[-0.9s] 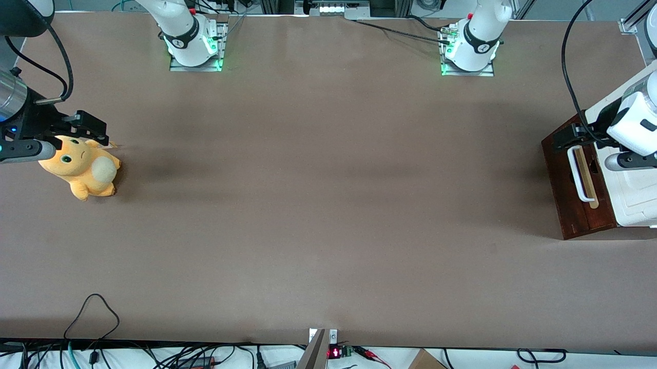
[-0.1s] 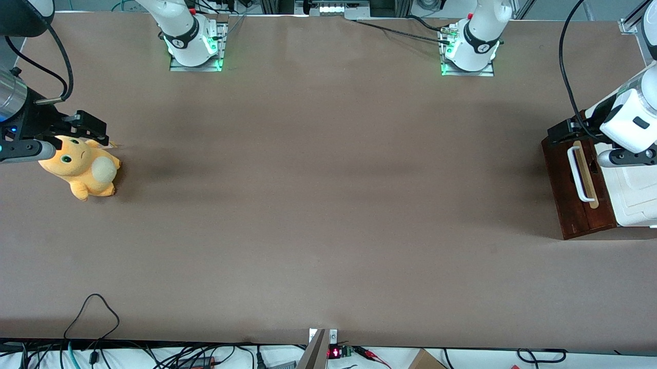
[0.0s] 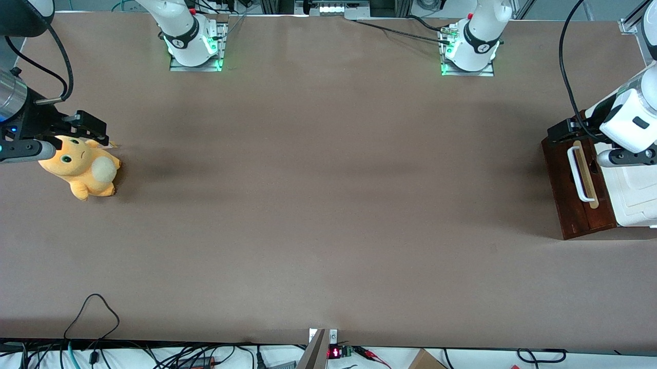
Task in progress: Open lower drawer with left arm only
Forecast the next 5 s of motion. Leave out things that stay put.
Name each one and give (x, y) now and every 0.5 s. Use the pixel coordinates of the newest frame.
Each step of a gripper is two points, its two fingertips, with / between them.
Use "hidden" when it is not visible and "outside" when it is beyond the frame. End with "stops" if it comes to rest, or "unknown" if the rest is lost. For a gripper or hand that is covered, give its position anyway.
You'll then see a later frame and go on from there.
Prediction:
gripper: (550, 143)/(591, 140) (550, 143)/(592, 140) (555, 145)/(597, 142) (549, 157)/(589, 154) (552, 178)/(590, 175) (547, 183)/(582, 177) (548, 181)/(576, 175) (554, 176)/(578, 168) (567, 173)/(586, 167) (577, 173)/(592, 168) (578, 173)/(590, 169)

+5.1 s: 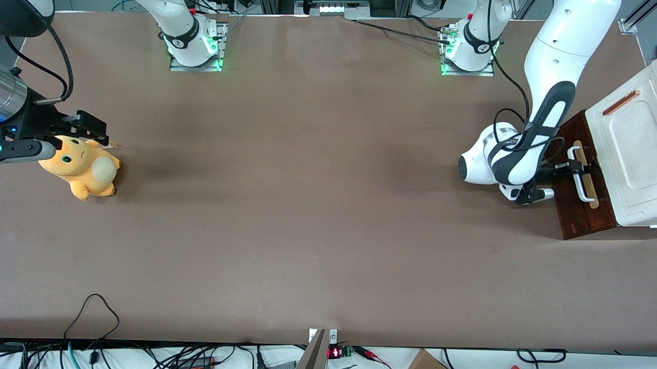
dark wooden drawer with white handle: (608, 173) (608, 173) (608, 173) (598, 174) (585, 174) (578, 175) stops
gripper: (579, 174)/(590, 170) (582, 175)/(592, 171) (585, 174)/(589, 173) (584, 175)/(589, 173) (561, 178)/(565, 176) (543, 184)/(549, 182) (522, 192)/(544, 184) (501, 186)/(535, 178) (514, 171)/(554, 165) (536, 156)/(577, 155) (540, 152)/(581, 153)

